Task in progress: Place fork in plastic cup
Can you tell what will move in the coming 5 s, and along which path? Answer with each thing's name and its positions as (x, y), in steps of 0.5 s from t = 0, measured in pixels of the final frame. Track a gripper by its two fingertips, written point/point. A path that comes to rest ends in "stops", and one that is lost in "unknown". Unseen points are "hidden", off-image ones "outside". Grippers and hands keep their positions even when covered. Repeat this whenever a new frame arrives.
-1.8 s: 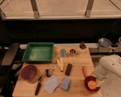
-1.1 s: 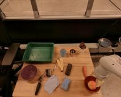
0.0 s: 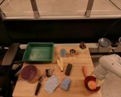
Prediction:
robot's right gripper: (96, 87)/(90, 76) (88, 75)/(79, 66) (75, 73)/(65, 66) (62, 73)/(52, 69) (62, 73)/(52, 69) (61, 68)/(52, 63) (58, 67)/(51, 62) (59, 68)/(52, 63) (60, 70)/(53, 64) (61, 69)/(55, 63) (58, 69)/(52, 63)

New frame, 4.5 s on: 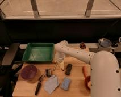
metal fork: (56, 66) (56, 66) (56, 66) (56, 66) (57, 66) (57, 63) (57, 58) (57, 53) (58, 52) (59, 51) (60, 50)
robot's right gripper: (61, 69)/(55, 63) (58, 69)/(52, 63) (58, 69)/(51, 64) (58, 69)/(54, 65) (57, 67)/(56, 67) (56, 66)/(55, 66) (55, 62)/(54, 61) (56, 54)/(56, 54) (58, 52)/(58, 52) (59, 51)/(58, 51) (59, 51)/(59, 51)

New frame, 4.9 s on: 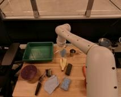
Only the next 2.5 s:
metal fork: (60, 50) (63, 50) (64, 50) (64, 50) (63, 51) (63, 51)
robot's right gripper: (59, 51)/(59, 50) (60, 52)/(60, 51) (62, 52)/(62, 52) (62, 52)/(61, 52) (63, 55)/(60, 50) (64, 56)/(60, 49)

